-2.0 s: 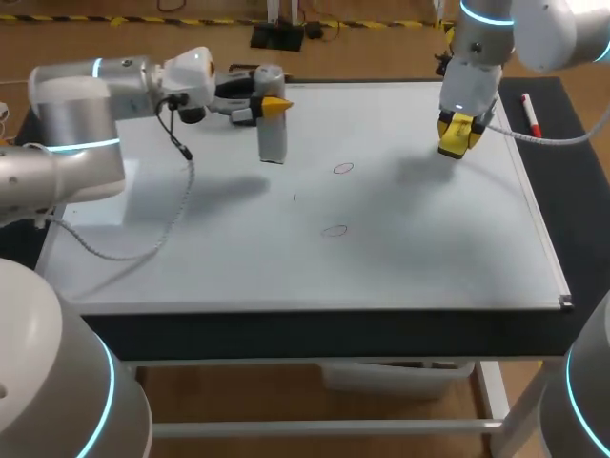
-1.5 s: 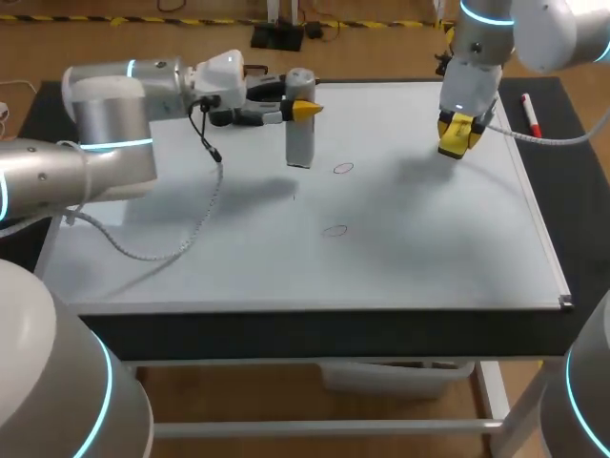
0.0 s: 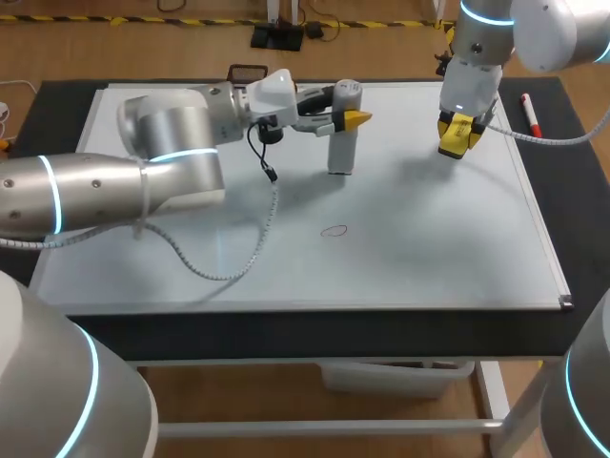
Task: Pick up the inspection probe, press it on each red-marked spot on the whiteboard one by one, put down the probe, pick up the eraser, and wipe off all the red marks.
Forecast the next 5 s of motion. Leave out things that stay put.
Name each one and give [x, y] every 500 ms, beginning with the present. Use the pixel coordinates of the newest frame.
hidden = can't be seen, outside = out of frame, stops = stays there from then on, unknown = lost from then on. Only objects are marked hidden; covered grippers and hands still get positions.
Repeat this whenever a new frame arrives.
grey inspection probe: [344, 127] [348, 126] [347, 128] [347, 128] [347, 127] [340, 121] [309, 104] [263, 103] [217, 101] [199, 102] [196, 102]
yellow whiteboard eraser: [457, 134] [457, 134] [457, 134] [457, 134] [457, 134] [457, 134] [457, 134] [457, 134] [457, 134] [457, 134] [431, 137]
robot's left gripper: [358, 101] [362, 101] [360, 103] [360, 106] [359, 107] [356, 99] [318, 78] [264, 72] [220, 74] [203, 75] [203, 75]
robot's right gripper: [459, 139] [459, 139] [459, 139] [459, 139] [459, 139] [459, 139] [459, 139] [459, 139] [459, 139] [459, 139] [436, 142]

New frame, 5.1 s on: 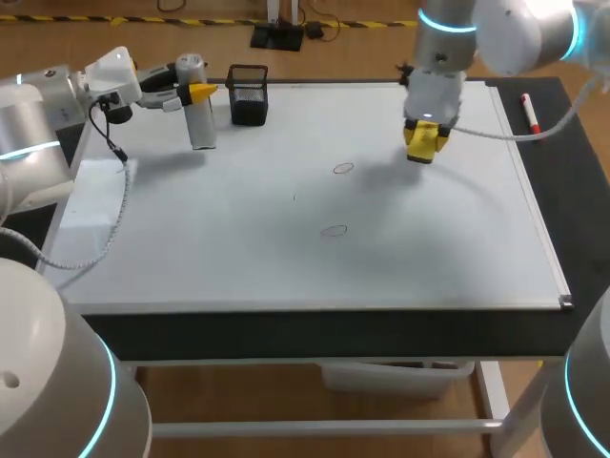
yellow whiteboard eraser: [424, 138] [375, 146] [340, 153] [327, 158] [321, 161] [325, 164] [333, 165] [348, 164] [366, 157] [379, 142] [404, 134]
robot's right gripper: [425, 143] [370, 149] [340, 157] [326, 162] [321, 165] [325, 169] [333, 169] [350, 168] [367, 167] [374, 150] [405, 136]

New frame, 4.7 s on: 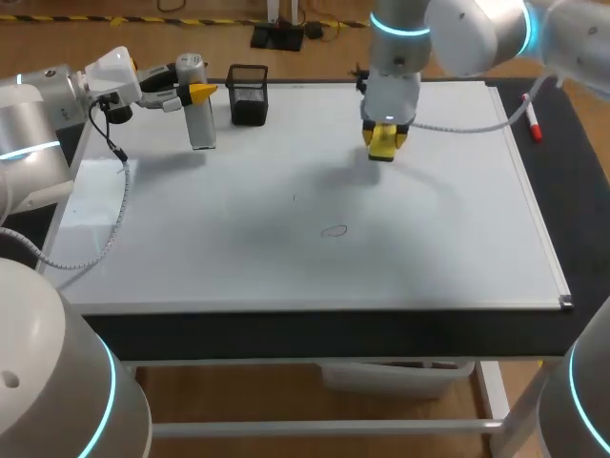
grey inspection probe: [196, 102] [196, 102] [196, 102] [196, 102] [196, 102] [220, 111] [249, 123] [280, 142] [308, 163] [326, 179] [335, 188]
yellow whiteboard eraser: [384, 136] [417, 132] [428, 135] stops
robot's left gripper: [203, 75] [203, 75] [203, 75] [203, 75] [203, 75] [238, 87] [263, 96] [289, 113] [324, 140] [341, 158] [350, 164]
robot's right gripper: [384, 142] [418, 135] [430, 141] stops

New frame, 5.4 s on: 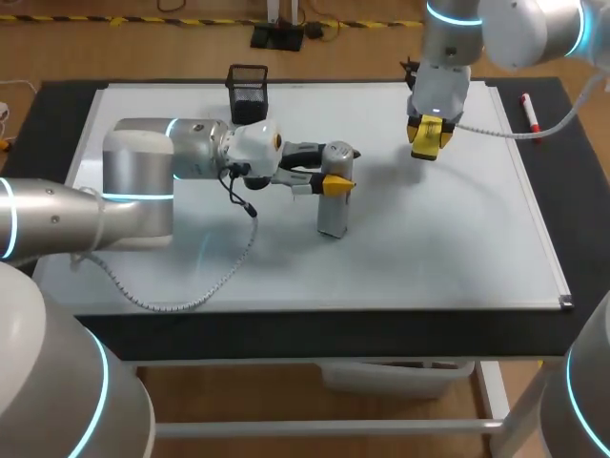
grey inspection probe: [335, 190] [332, 184] [325, 171] [287, 130] [240, 115] [217, 114] [201, 114] stops
yellow whiteboard eraser: [429, 135] [429, 135] [429, 135] [429, 135] [429, 135] [429, 135] [428, 135] [415, 146] [382, 171] [353, 193] [332, 207]
robot's left gripper: [350, 167] [349, 165] [339, 148] [300, 105] [249, 89] [221, 88] [204, 87] stops
robot's right gripper: [429, 140] [429, 140] [429, 140] [429, 140] [429, 140] [429, 140] [429, 140] [417, 147] [381, 175] [347, 199] [319, 215]

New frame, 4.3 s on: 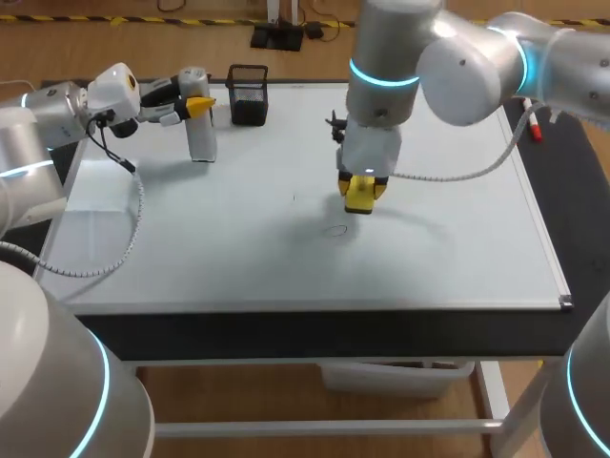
yellow whiteboard eraser: [361, 188] [341, 201] [320, 215] [299, 228] [310, 231] [325, 230] [343, 231] [358, 229] [366, 207] [375, 202] [376, 203]
robot's right gripper: [362, 192] [331, 208] [301, 230] [301, 232] [311, 235] [327, 234] [346, 235] [363, 232] [367, 212] [376, 206] [376, 209]

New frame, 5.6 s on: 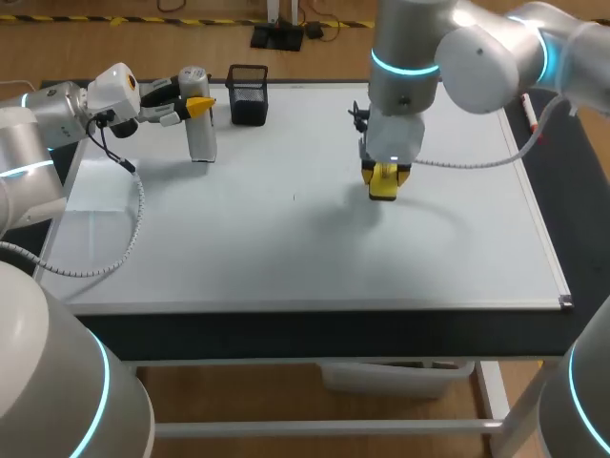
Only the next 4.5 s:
yellow whiteboard eraser: [384, 176] [384, 146] [383, 129] [380, 121] [377, 114] [375, 114] stops
robot's right gripper: [385, 179] [383, 150] [388, 128] [384, 117] [379, 117] [376, 119] [375, 119] [382, 107] [400, 90] [402, 72]

